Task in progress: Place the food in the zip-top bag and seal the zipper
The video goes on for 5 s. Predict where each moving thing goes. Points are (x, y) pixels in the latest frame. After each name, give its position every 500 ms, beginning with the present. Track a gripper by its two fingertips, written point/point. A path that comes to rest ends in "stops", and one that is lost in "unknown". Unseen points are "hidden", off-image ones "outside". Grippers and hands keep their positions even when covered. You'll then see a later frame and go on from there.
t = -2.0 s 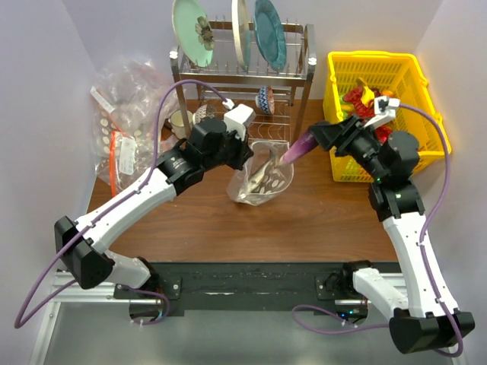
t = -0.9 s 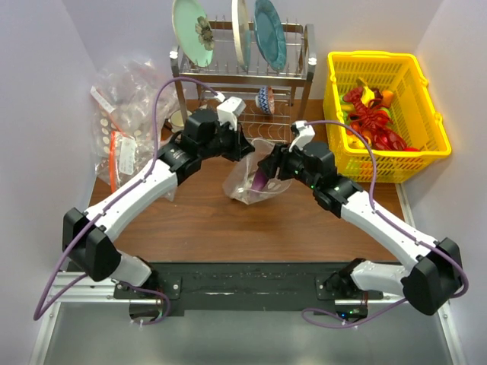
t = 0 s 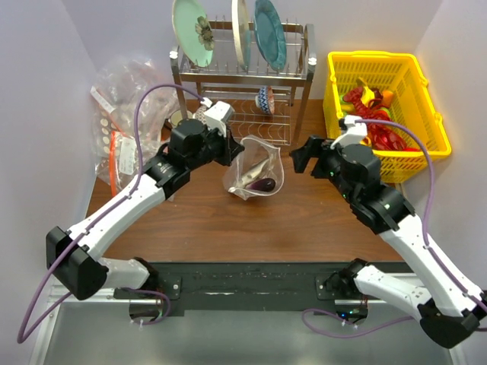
yellow pear: hidden hidden hidden hidden hidden hidden (356, 137) (364, 121) (365, 107) (314, 112) (271, 148)
robot's right gripper: (292, 151)/(318, 153) (337, 121)/(365, 131) (363, 106)/(380, 119) (359, 124)/(373, 136) (343, 133)/(354, 146) (345, 135)/(351, 141) (353, 131)/(358, 138) (374, 120)/(380, 127) (377, 101)/(384, 107) (324, 108)/(330, 111) (281, 146)/(286, 146)

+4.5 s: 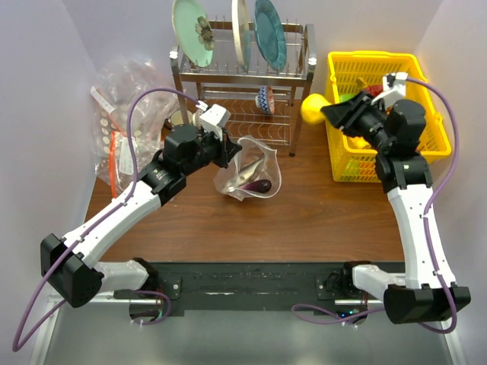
yellow pear: (317, 109) (273, 147) (255, 163) (246, 169) (235, 178) (235, 177) (234, 177) (237, 176) stops
robot's right gripper: (324, 108)/(331, 111) (281, 146)/(286, 146) (256, 164)/(262, 163) (249, 159)/(266, 159) (264, 145)/(285, 144) (331, 104)/(362, 114) (370, 102)/(396, 117) (357, 130)/(379, 143) (350, 142)/(371, 154) (351, 148)/(364, 155) (367, 122)/(380, 130)

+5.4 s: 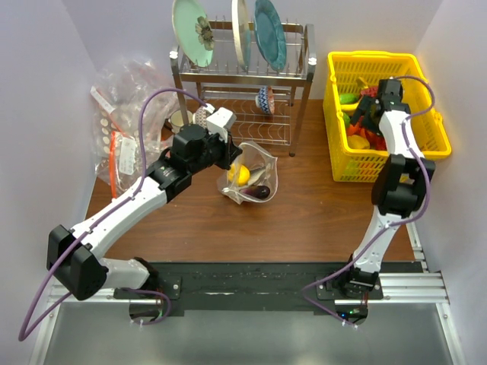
yellow bell pepper: (358, 142) (358, 142) (358, 142) (359, 141) (358, 142) (358, 142) (358, 143) hidden hidden hidden (358, 97)
robot's right gripper: (356, 124)/(378, 134) (349, 137)/(369, 145) (350, 138)/(367, 144) (359, 123)/(374, 130) (369, 105)/(389, 114) (353, 131)/(376, 139) (347, 148)/(369, 154) (349, 150)/(364, 154) (359, 130)/(373, 134) (365, 117)/(380, 122) (353, 110)/(367, 114)

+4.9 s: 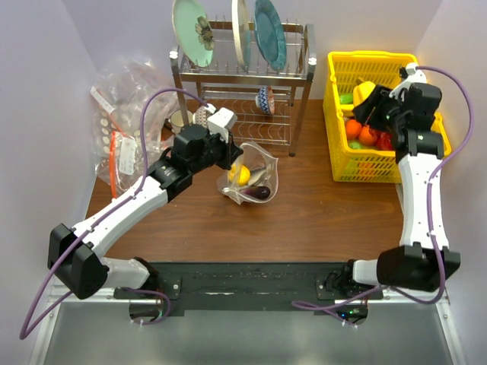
silver toy fish: (253, 179) (252, 178) (248, 178) hidden hidden (243, 185) stops
yellow pear: (239, 175) (238, 175) (234, 174) (233, 175) (227, 179) stops
yellow bell pepper: (365, 94) (303, 115) (262, 168) (252, 171) (250, 175) (251, 179) stops
robot's right gripper: (355, 109)/(370, 114) (295, 133)/(307, 131) (261, 186)/(270, 182) (254, 184)/(263, 182) (251, 169)/(268, 168) (281, 160)/(305, 156) (341, 112)/(373, 119) (377, 103)/(404, 114) (364, 122)/(384, 136) (351, 141)/(369, 155) (352, 140)/(366, 152)

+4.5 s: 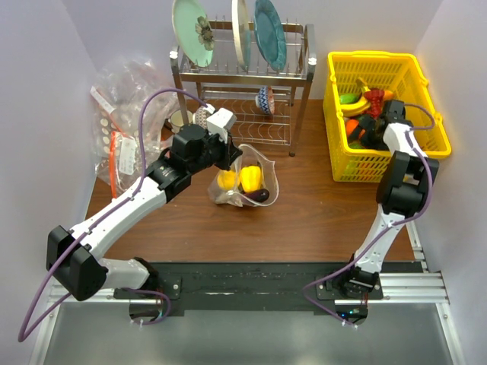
purple eggplant: (254, 195) (254, 195) (254, 195) (254, 195) (254, 195) (254, 194) (254, 194) (253, 195) (253, 191) (249, 184) (247, 180)
yellow bell pepper: (250, 179) (250, 179) (250, 179) (250, 179) (250, 179) (249, 179) (248, 177) (248, 178) (248, 176) (241, 170) (238, 166)
round green vegetable: (357, 148) (358, 143) (375, 118) (320, 133) (274, 165) (252, 172) (245, 181) (244, 182) (244, 180) (235, 172) (231, 168)
robot's right gripper: (350, 142)/(368, 156) (353, 137)/(368, 149) (370, 105)/(388, 118) (304, 129)/(319, 130) (262, 169)/(274, 162) (245, 172)/(262, 165) (252, 164)/(271, 159) (269, 186)/(282, 184) (273, 184)/(273, 184) (284, 132)/(284, 132) (279, 159)/(280, 159)

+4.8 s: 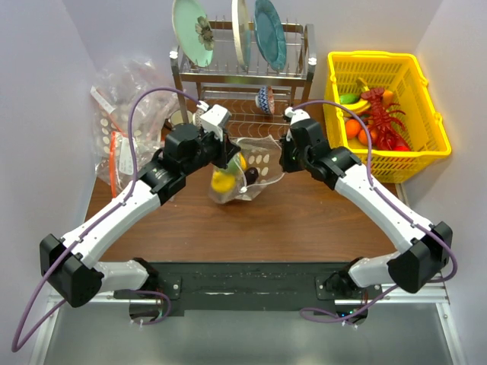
purple eggplant: (247, 179) (249, 183) (252, 188) (252, 188) (252, 189) stops
yellow bell pepper: (236, 165) (242, 168) (247, 171) stops
round green vegetable: (229, 167) (235, 172) (241, 178) (241, 178) (242, 179) stops
red toy lobster: (381, 120) hidden hidden (381, 120) (381, 120) (381, 120) (381, 120) (378, 122) (368, 128) (363, 131) (362, 132)
robot's right gripper: (281, 161)/(281, 161) (277, 160)/(285, 158) (342, 116)/(353, 119) (381, 113)/(391, 119) (354, 134)/(377, 145) (348, 145)/(370, 154) (343, 157)/(364, 165) (344, 157)/(353, 160) (352, 143)/(360, 146) (351, 141)/(371, 148) (360, 153)/(385, 159)

